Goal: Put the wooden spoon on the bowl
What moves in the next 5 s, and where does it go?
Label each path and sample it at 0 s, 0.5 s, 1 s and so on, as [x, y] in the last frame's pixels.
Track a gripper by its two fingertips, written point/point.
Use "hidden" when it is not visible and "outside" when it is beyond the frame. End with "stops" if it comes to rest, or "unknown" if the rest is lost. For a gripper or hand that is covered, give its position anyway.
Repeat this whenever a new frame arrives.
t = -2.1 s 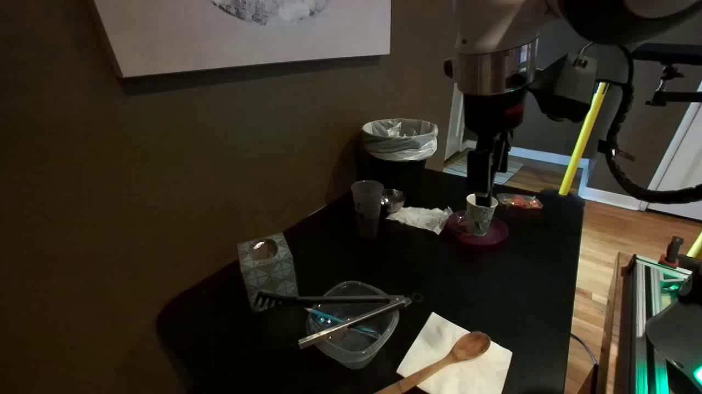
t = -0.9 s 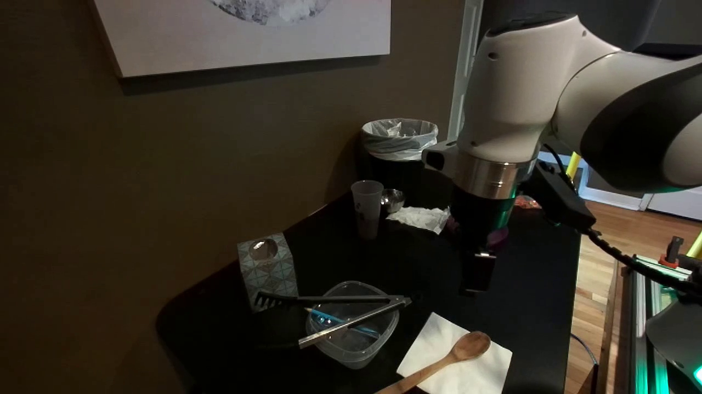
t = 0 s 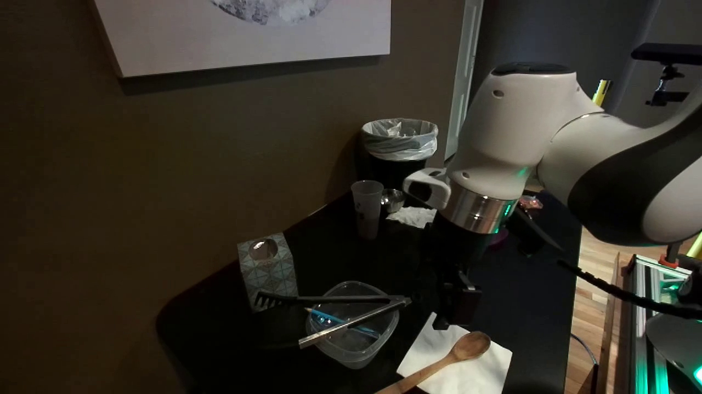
wooden spoon: [430, 367] [430, 367] [430, 367] [430, 367] [430, 367] [430, 367] [430, 367] [430, 367] [423, 367] [416, 359] [409, 344]
gripper: [420, 280]/[438, 325] [415, 290]/[438, 335] [428, 326]/[458, 368] [427, 324]/[455, 364] [437, 352]/[453, 374] [435, 360]/[448, 379] [431, 356]/[439, 369] [430, 359]/[440, 375] [431, 363]/[435, 370] [427, 354]/[431, 361] [430, 351]/[436, 359]

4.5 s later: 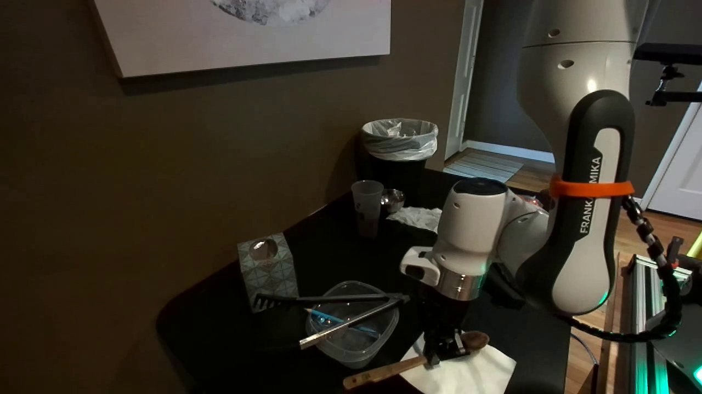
wooden spoon: [417, 360] [409, 345] [401, 329] [385, 301] [368, 270] [344, 275] [329, 290] [331, 300] [332, 310] [334, 312] [337, 306]
gripper: [427, 355]/[431, 362] [431, 352]/[437, 360] [412, 323]/[417, 330] [411, 306]/[416, 313] [382, 256]/[386, 263] [362, 264]/[367, 272] [345, 285]/[349, 292] [342, 305]/[345, 312] [348, 302]/[351, 309] [351, 304]/[354, 311] [351, 296]/[355, 303]

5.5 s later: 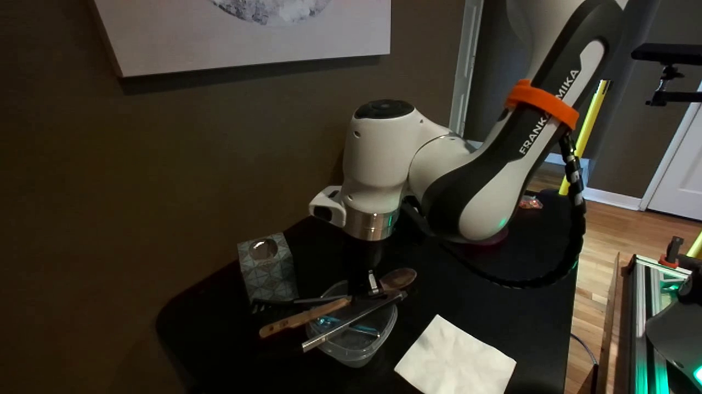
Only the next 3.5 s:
gripper: [352, 295]/[356, 302] [351, 297]/[354, 304] [351, 303]/[354, 309] [350, 301]/[352, 308] [350, 302]/[353, 308] [349, 296]/[355, 313] [341, 272]/[353, 308] [331, 263]/[346, 302]

